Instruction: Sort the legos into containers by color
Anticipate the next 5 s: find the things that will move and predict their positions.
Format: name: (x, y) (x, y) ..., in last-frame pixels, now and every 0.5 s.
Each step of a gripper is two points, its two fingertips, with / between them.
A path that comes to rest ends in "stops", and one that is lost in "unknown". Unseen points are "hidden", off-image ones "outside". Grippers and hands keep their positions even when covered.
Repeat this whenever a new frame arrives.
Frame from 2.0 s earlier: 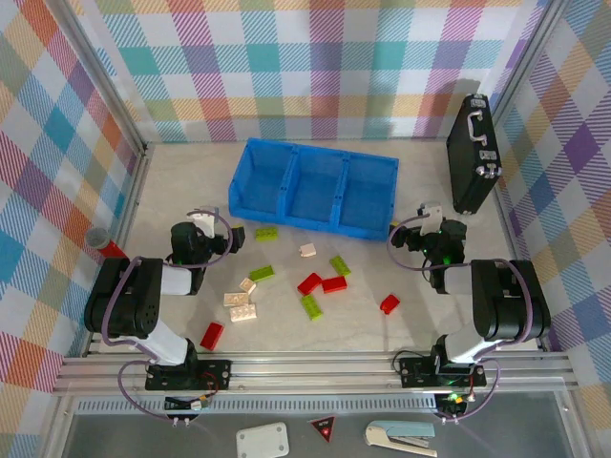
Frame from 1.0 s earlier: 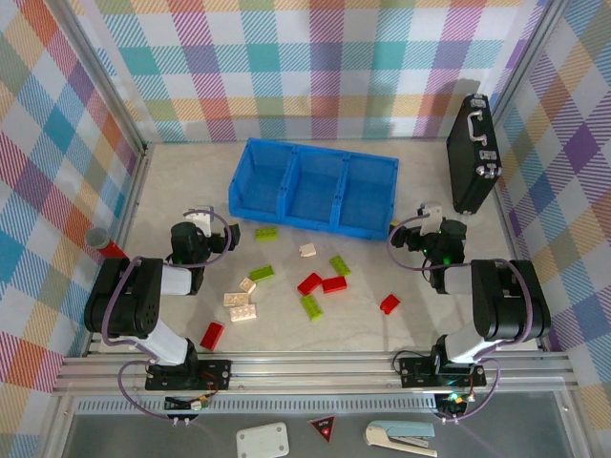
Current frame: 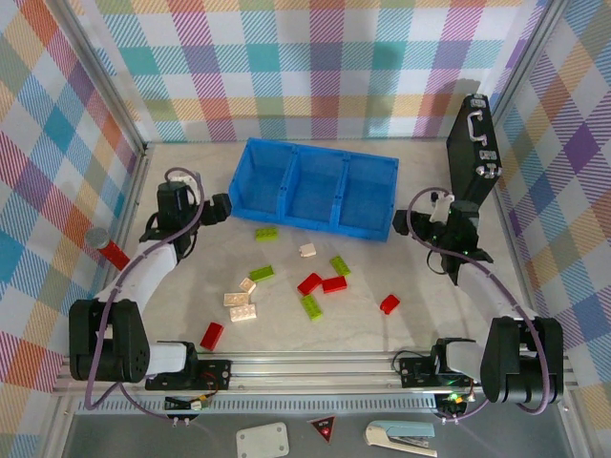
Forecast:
robot's left gripper: (195, 204)/(224, 199) (223, 241)/(249, 234) (230, 264)/(256, 258) (224, 277)/(252, 271) (221, 290)/(250, 285) (205, 312)/(236, 303) (199, 333)/(227, 321) (206, 340)/(227, 330) (213, 338)/(226, 332) stops
robot's right gripper: (397, 214)/(421, 218) (353, 239)/(373, 246) (349, 231)/(370, 239) (350, 212)/(373, 218) (351, 211)/(373, 217) (358, 226)/(380, 232) (361, 235)/(384, 241) (363, 235)/(385, 241) (364, 237)/(386, 244) stops

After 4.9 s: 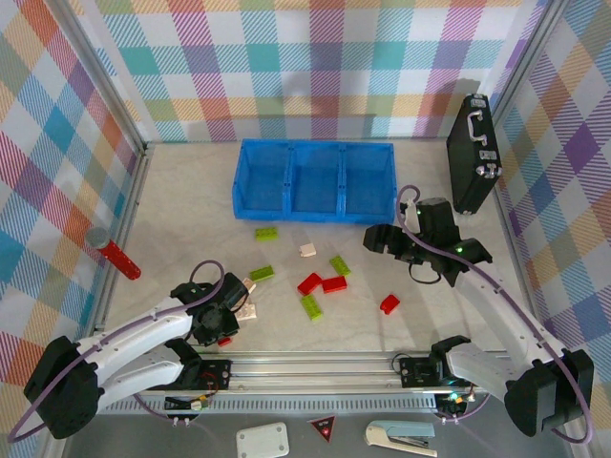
long red lego brick: (221, 334) (232, 312) (274, 282) (303, 267) (314, 268) (315, 267) (316, 265) (352, 226) (364, 198) (355, 204) (355, 208)
robot's left gripper: (216, 336)/(227, 331) (225, 317)/(235, 313) (267, 283)/(276, 283) (302, 269)/(307, 276) (313, 265)/(315, 274) (313, 263)/(315, 272) (310, 257)/(314, 275) (282, 236)/(297, 254) (251, 238)/(275, 258) (253, 249)/(274, 268) (252, 249)/(274, 268)
robot's right gripper: (365, 239)/(387, 245) (364, 243)/(386, 250) (358, 250)/(378, 256) (347, 253)/(363, 261) (323, 259)/(336, 267) (315, 261)/(324, 267) (317, 261)/(323, 265) (351, 226)/(358, 229) (364, 191)/(372, 194) (351, 201)/(359, 203) (354, 202)/(368, 206)

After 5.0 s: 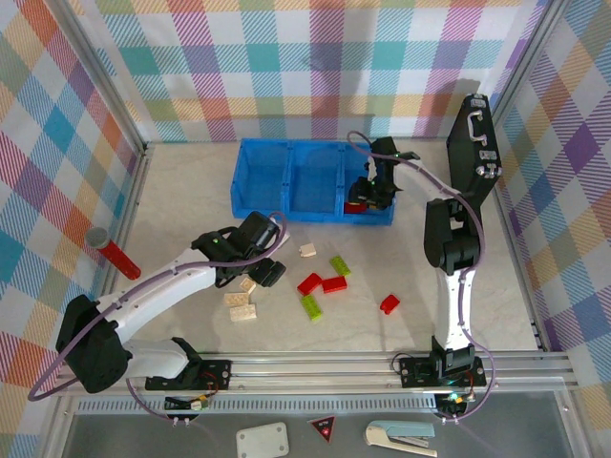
small red lego brick: (390, 304) (390, 304) (390, 304) (390, 304) (390, 304) (390, 304) (389, 297) (374, 252) (368, 210) (372, 202) (374, 197)
robot's right gripper: (354, 202)/(368, 206) (360, 199)/(377, 202) (358, 237)/(376, 238) (378, 279)/(401, 284) (385, 289)/(405, 304) (385, 302)/(396, 311) (384, 294)/(395, 301) (367, 248)/(379, 252) (362, 202)/(374, 203) (368, 198)/(379, 198) (368, 203)/(379, 203)

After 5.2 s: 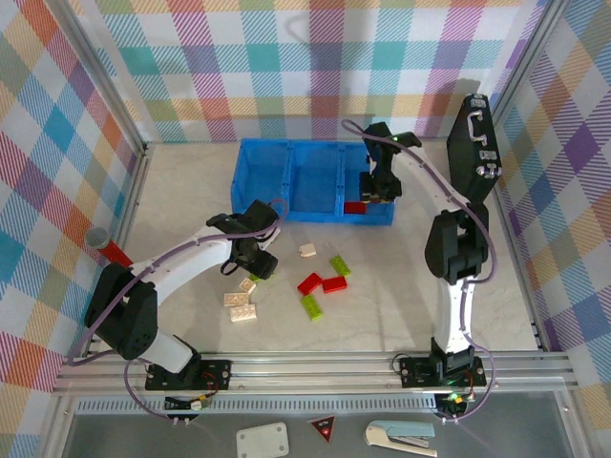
robot's right gripper: (367, 201)/(379, 201) (366, 224)/(380, 223) (356, 257)/(372, 256) (331, 282)/(354, 279) (323, 288)/(353, 283) (323, 294)/(350, 289) (325, 293)/(348, 288) (326, 292)/(347, 288) (331, 284)/(352, 280) (348, 250)/(369, 249) (353, 203)/(373, 204)

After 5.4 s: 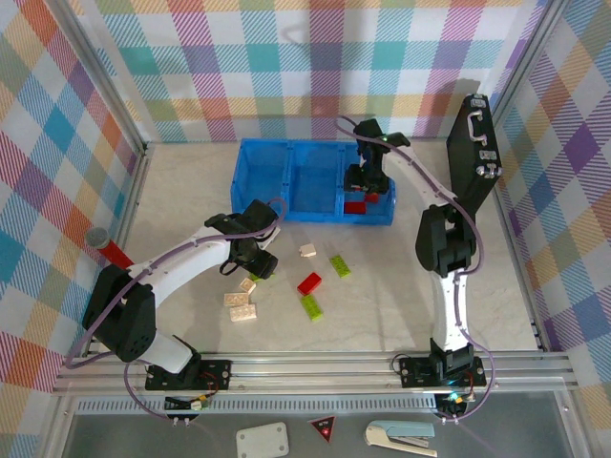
robot's left gripper: (245, 255)/(265, 267) (245, 255)/(265, 267) (245, 255)/(265, 267) (245, 256)/(265, 268) (245, 256)/(265, 268) (250, 258)/(271, 268) (250, 246)/(274, 251) (252, 236)/(282, 236) (247, 234)/(275, 232) (253, 236)/(277, 234) (256, 233)/(276, 232)
robot's right gripper: (353, 189)/(372, 191) (353, 185)/(371, 186) (353, 181)/(370, 181) (352, 180)/(374, 180) (354, 174)/(377, 173) (348, 211)/(372, 211) (366, 239)/(391, 241) (376, 250)/(401, 253) (380, 253)/(405, 257) (382, 256)/(408, 260) (384, 256)/(409, 260)

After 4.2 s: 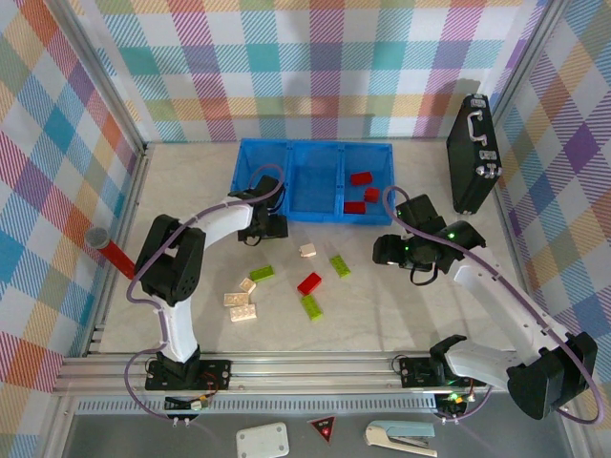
lime green lego brick: (266, 234) (266, 234) (266, 234) hidden hidden hidden hidden hidden (318, 209) stops
robot's left gripper: (250, 234)/(278, 232) (255, 234)/(277, 233) (256, 233)/(276, 232) (257, 226)/(276, 225) (272, 212)/(292, 211) (299, 200)/(318, 200) (309, 198)/(327, 199) (304, 209)/(322, 209) (307, 209)/(326, 208) (309, 202)/(327, 201) (307, 199)/(328, 199)
robot's right gripper: (380, 254)/(406, 258) (383, 256)/(409, 260) (384, 256)/(409, 260) (385, 256)/(410, 260) (385, 257)/(410, 261) (386, 257)/(411, 262) (386, 260)/(411, 264) (387, 261)/(411, 266) stops

